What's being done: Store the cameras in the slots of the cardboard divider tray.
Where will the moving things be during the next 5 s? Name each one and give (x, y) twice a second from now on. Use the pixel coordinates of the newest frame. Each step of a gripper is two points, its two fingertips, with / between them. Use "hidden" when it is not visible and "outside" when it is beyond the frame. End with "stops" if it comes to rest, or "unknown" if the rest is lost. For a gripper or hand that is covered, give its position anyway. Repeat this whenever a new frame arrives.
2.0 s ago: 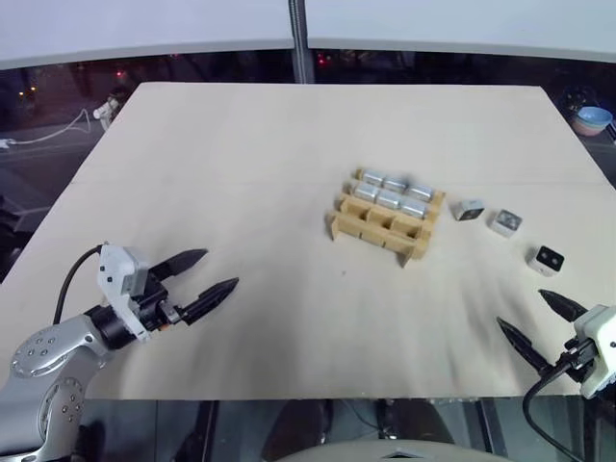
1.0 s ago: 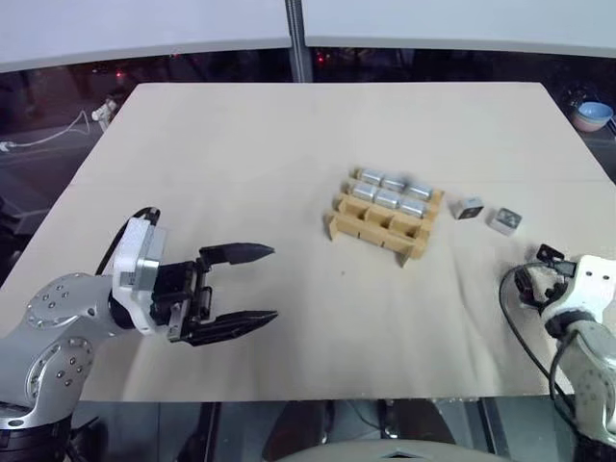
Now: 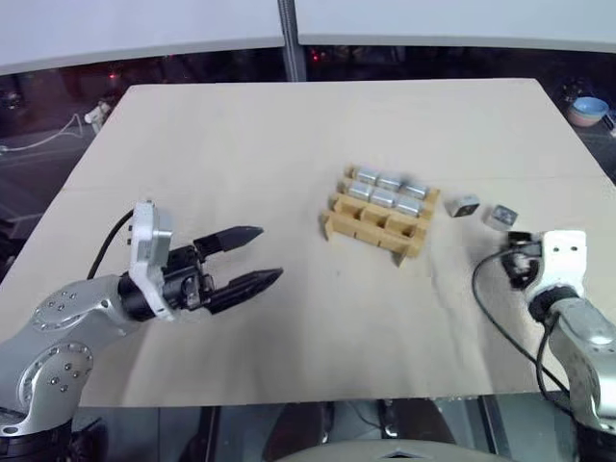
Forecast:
small silver camera with black face: (520, 244) (393, 230) (376, 243) (362, 224) (337, 185) (349, 190) (347, 197) (350, 204) stops
left gripper: (264, 230)/(284, 269) (355, 242)/(360, 243) (366, 229)/(374, 225) (362, 222)/(370, 220) (341, 186)/(346, 184) (352, 183)/(356, 195) (348, 186)/(357, 204) (352, 188)/(358, 212) (343, 174)/(352, 210) (316, 202)/(338, 244) (302, 219)/(321, 271)
right gripper: (506, 254)/(534, 244) (380, 250)/(396, 210) (365, 261)/(377, 219) (372, 260)/(391, 218) (403, 268)/(440, 222) (418, 276)/(460, 232) (430, 267)/(475, 225) (448, 262)/(485, 214) (480, 244)/(528, 224) (481, 217)/(525, 210) (478, 213)/(512, 209)

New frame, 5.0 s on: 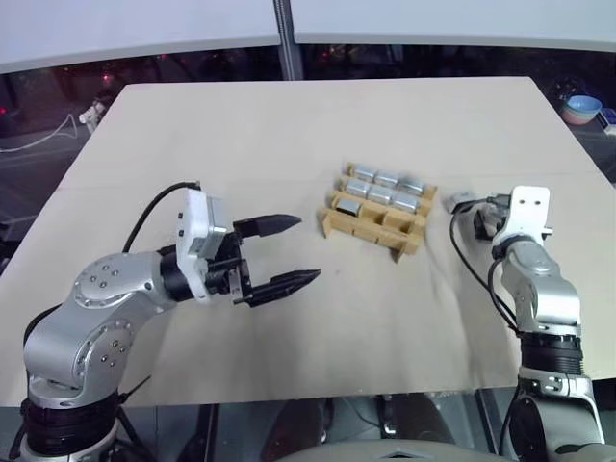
small silver camera with shiny face: (496, 214) (504, 218) (409, 231) (367, 231) (363, 214) (369, 195) (376, 206) (374, 216) (375, 217) stops
left gripper: (302, 219)/(321, 271) (311, 224)/(326, 281) (350, 218)/(361, 229) (367, 223)/(375, 219) (366, 208)/(373, 209) (370, 184)/(376, 196) (378, 189)/(382, 212) (381, 186)/(380, 225) (339, 193)/(348, 232) (368, 185)/(369, 223) (377, 186)/(374, 224)
right gripper: (478, 213)/(512, 209) (493, 219)/(518, 214) (401, 245)/(419, 215) (360, 251)/(374, 211) (385, 259)/(409, 218) (437, 270)/(478, 227) (446, 269)/(490, 227) (442, 269)/(487, 228) (433, 246)/(471, 207) (421, 266)/(457, 222) (423, 262)/(464, 221)

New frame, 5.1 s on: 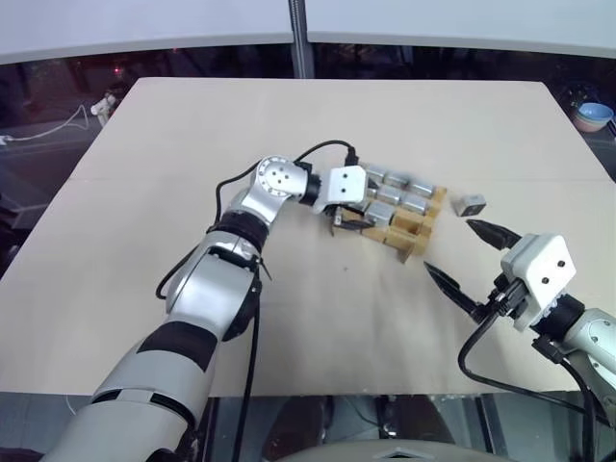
small silver camera with shiny face: (379, 213) (378, 210) (376, 209) (374, 209) (376, 205) (381, 191) (372, 201) (373, 204) (376, 207) stops
left gripper: (379, 187)/(375, 224) (380, 180)/(376, 218) (381, 175)/(377, 213) (379, 185)/(376, 216) (379, 192)/(377, 212) (383, 178)/(387, 196) (373, 189)/(375, 208) (373, 187)/(372, 212) (373, 184)/(371, 216) (373, 181)/(371, 220) (378, 183)/(374, 214)
right gripper: (423, 261)/(466, 220) (423, 262)/(466, 223) (423, 265)/(467, 226) (426, 269)/(469, 232) (428, 272)/(471, 235) (428, 269)/(472, 232) (428, 271)/(475, 234) (427, 270)/(472, 233) (426, 267)/(470, 230) (425, 265)/(467, 227) (427, 272)/(469, 235)

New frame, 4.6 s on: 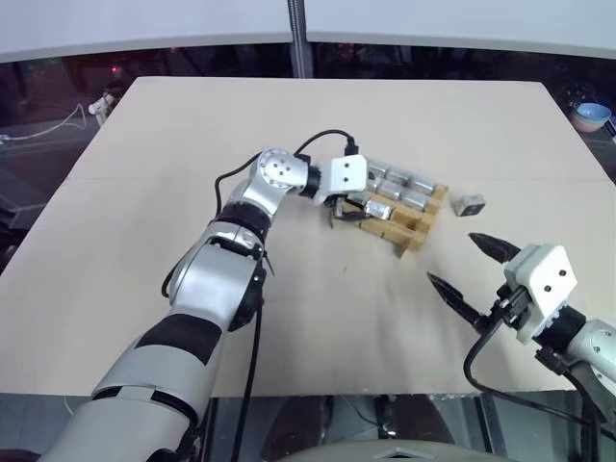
small silver camera with dark face: (470, 205) (469, 205) (469, 205) (466, 204) (457, 202) (456, 201) (458, 202) (461, 202) (459, 200) (434, 199) (400, 204)
left gripper: (375, 177)/(372, 216) (378, 184)/(375, 213) (381, 191)/(377, 211) (382, 173)/(380, 197) (349, 155)/(359, 194) (294, 198)/(311, 243) (280, 231)/(297, 281) (278, 241)/(295, 294) (275, 246)/(295, 300) (272, 247)/(292, 299) (269, 244)/(291, 295)
right gripper: (426, 271)/(468, 234) (428, 273)/(470, 235) (429, 274)/(472, 236) (429, 274)/(473, 237) (443, 251)/(487, 223) (459, 217)/(497, 191) (454, 212)/(473, 175) (455, 215)/(464, 179) (452, 215)/(461, 187) (428, 205)/(440, 190) (399, 210)/(410, 194)

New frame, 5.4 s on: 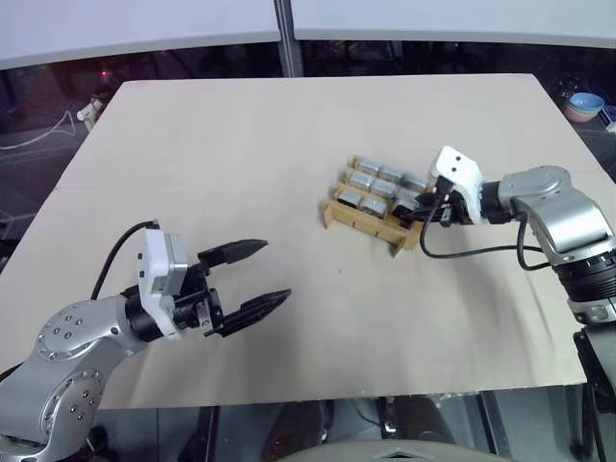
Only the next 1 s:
left gripper: (269, 242)/(292, 291) (273, 239)/(297, 287) (273, 232)/(299, 277)
right gripper: (402, 217)/(413, 198) (398, 223)/(409, 203) (408, 221)/(421, 188)

